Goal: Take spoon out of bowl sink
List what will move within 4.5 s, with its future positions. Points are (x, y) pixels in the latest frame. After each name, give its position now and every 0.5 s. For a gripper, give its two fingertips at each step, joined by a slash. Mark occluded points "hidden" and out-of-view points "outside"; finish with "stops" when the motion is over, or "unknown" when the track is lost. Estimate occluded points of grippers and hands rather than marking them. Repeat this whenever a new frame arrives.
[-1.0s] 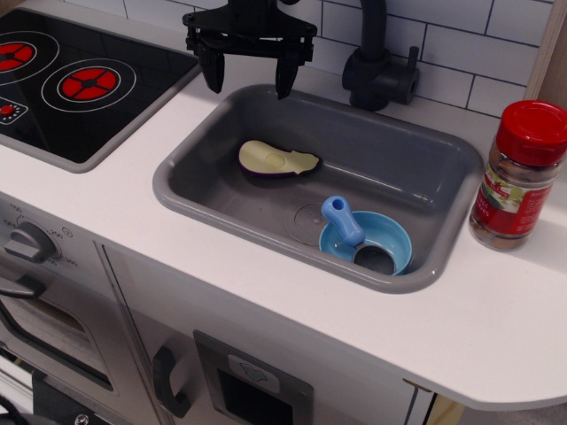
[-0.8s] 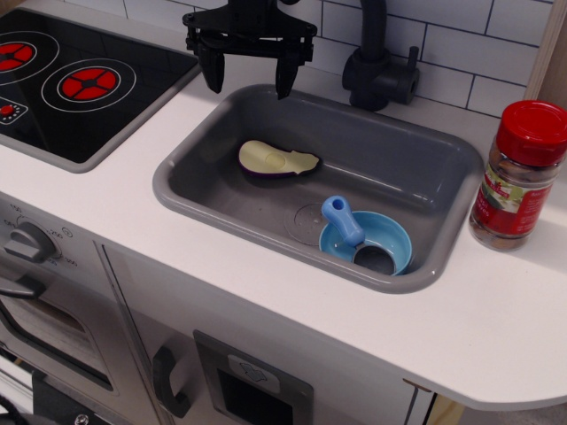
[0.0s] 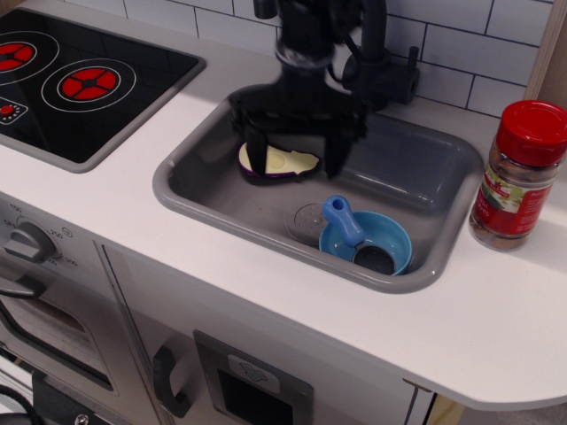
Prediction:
blue-handled gray spoon: (359, 237) (359, 237) (359, 237) (362, 238) (365, 239) (367, 228) (362, 169) (363, 154) (382, 182) (379, 186)
black robot gripper: (260, 174)/(332, 176) (289, 200)/(358, 192) (307, 224)/(374, 212) (318, 227)/(372, 217) (329, 230)/(370, 222) (336, 221)/(367, 214) (330, 164)/(359, 153) (333, 152)/(358, 138) (352, 181)/(376, 164) (349, 187)/(377, 167)

